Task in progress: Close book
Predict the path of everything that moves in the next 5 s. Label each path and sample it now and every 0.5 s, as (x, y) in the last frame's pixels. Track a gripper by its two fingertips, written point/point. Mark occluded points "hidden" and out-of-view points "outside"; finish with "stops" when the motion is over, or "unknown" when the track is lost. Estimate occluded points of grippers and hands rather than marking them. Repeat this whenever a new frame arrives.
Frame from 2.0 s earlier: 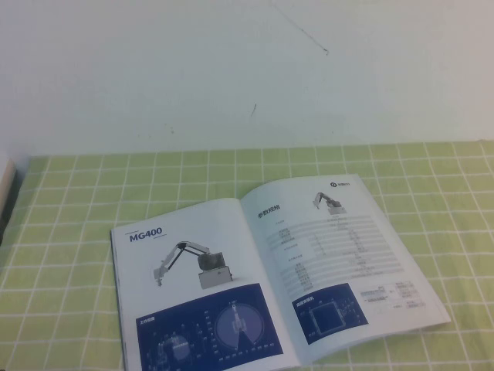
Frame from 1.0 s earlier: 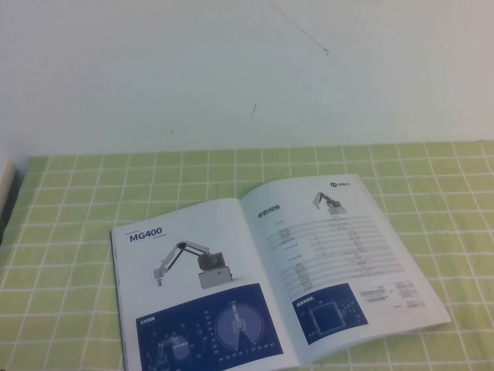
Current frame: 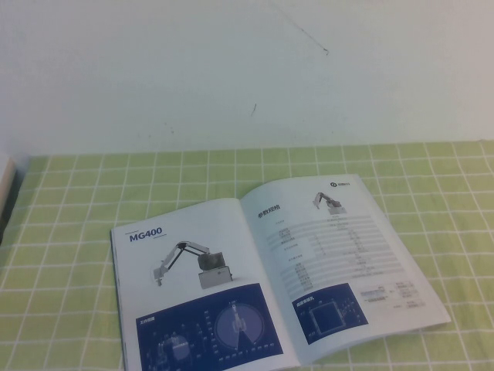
blue robot catalog book: (266, 278) (266, 278) (266, 278) (266, 278) (267, 279) (268, 281) (271, 281) (287, 281) (306, 287) (311, 286) (311, 289)
left gripper: outside outside (56, 292)/(56, 276) (100, 291)/(104, 276) (119, 302)/(124, 288) (137, 286)/(141, 273) (151, 288)/(155, 275) (213, 284)/(217, 271) (254, 236)/(256, 223) (304, 246)/(307, 232) (354, 273)/(360, 258)
right gripper: outside outside outside (323, 251)/(333, 261) (305, 284)/(316, 293) (302, 286)/(312, 295) (298, 281)/(308, 292) (286, 278)/(295, 290) (307, 243)/(317, 254) (311, 204)/(322, 216) (311, 178)/(322, 190)

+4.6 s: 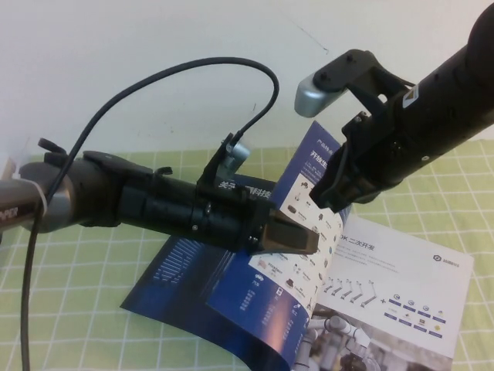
blue robot catalog book: (311, 285) (311, 289) (310, 294) (310, 296) (310, 296) (316, 297) (338, 302) (366, 309) (367, 309) (358, 303) (332, 286)
left gripper: (315, 250)/(317, 237) (364, 279)/(370, 264) (413, 307)/(424, 291) (215, 235)/(222, 221) (157, 213)/(161, 200) (176, 253)/(181, 240) (227, 283)/(233, 272) (292, 304)/(300, 293) (258, 265)/(267, 251) (184, 228)/(193, 210) (50, 254)/(56, 233)
right gripper: (311, 196)/(322, 208) (311, 173)/(322, 186) (311, 151)/(323, 164) (340, 219)/(351, 231) (360, 335)/(371, 347) (359, 340)/(370, 352) (384, 333)/(394, 346) (427, 324)/(437, 337) (427, 329)/(436, 343) (419, 313)/(428, 328) (425, 203)/(435, 216)

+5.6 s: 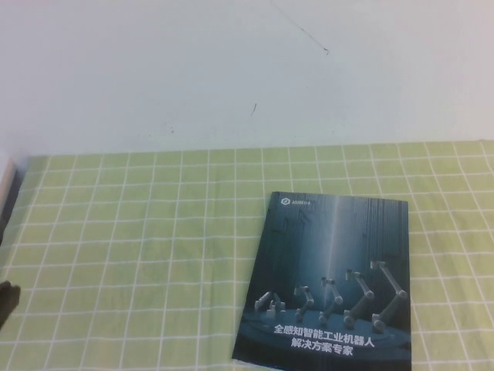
left gripper: (15, 301)/(19, 288) (27, 310)/(26, 300) (28, 311)/(26, 300) outside outside outside outside outside outside outside outside

